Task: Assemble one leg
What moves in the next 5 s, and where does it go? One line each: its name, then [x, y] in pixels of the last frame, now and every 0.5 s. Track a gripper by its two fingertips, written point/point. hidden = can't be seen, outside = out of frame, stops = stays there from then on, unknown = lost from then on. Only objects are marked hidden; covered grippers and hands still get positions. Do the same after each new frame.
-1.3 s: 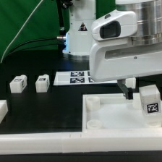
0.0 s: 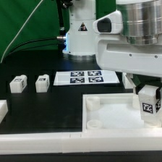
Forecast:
white table leg with tags: [151, 104] [150, 104] [150, 104] [150, 104] [150, 104] [150, 104] [150, 104] [151, 104] [152, 104] [153, 105] [154, 105]
gripper: [143, 95]/[159, 98] [146, 93]/[156, 99] [152, 92]/[154, 100] [153, 89]/[157, 104] [146, 91]/outside [139, 94]/outside [136, 97]/outside [145, 97]/[161, 98] [145, 97]/[161, 98] [146, 96]/[159, 100] [149, 95]/[157, 101]

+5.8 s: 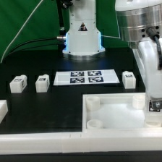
gripper: [151, 91]/[158, 106] [143, 93]/outside [139, 96]/outside [139, 99]/outside [145, 99]/[161, 99] [146, 98]/[161, 101] [149, 97]/[160, 102] [153, 96]/[157, 103] [150, 93]/[161, 107] [142, 94]/outside [135, 98]/outside

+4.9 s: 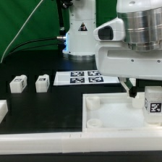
white table leg with tags: [154, 105] [154, 105] [152, 105] [150, 105] [151, 105] stops
gripper: [136, 97]/outside [134, 101]/outside [143, 100]/[159, 98] [143, 100]/[159, 99] [144, 98]/[159, 101] [148, 97]/[157, 103] [149, 96]/[156, 105] [144, 94]/[161, 108] [138, 96]/outside [135, 99]/outside [138, 100]/outside

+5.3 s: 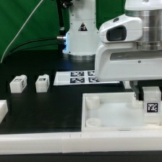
gripper: [144, 100]/[160, 99] [144, 100]/[160, 100] [146, 98]/[160, 102] [149, 98]/[157, 104] [153, 97]/[155, 105] [146, 95]/[161, 109] [139, 97]/outside [135, 101]/outside [135, 104]/outside [144, 103]/[160, 100] [143, 102]/[159, 102]

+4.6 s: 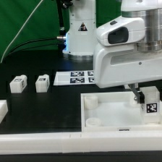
white table leg with tags: [150, 106] [151, 106] [151, 107] [152, 107] [153, 108] [154, 108] [154, 108] [154, 108] [153, 108] [151, 108] [151, 108]
gripper: [144, 102]/[160, 100] [142, 102]/[159, 102] [142, 100]/[156, 104] [147, 99]/[155, 105] [148, 98]/[155, 106] [139, 97]/outside [133, 100]/outside [132, 103]/outside [137, 104]/outside [143, 103]/[158, 101] [143, 102]/[159, 102]

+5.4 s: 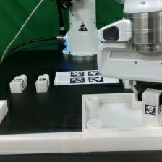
white table leg with tags: [152, 108] [152, 108] [153, 108] [154, 108] [154, 108] [154, 108] [154, 108] [154, 108] [153, 108] [150, 108] [141, 108]
white square tabletop: [123, 114] [124, 114] [124, 113] [124, 114] [124, 114] [124, 114] [124, 114] [124, 114] [123, 114] [121, 114] [116, 112]
gripper: [145, 101]/[161, 103] [148, 100]/[159, 105] [153, 99]/[157, 106] [153, 98]/[157, 108] [147, 96]/outside [140, 99]/outside [136, 103]/outside [135, 105]/outside [145, 104]/[160, 102] [144, 103]/[161, 103] [135, 102]/[150, 104]

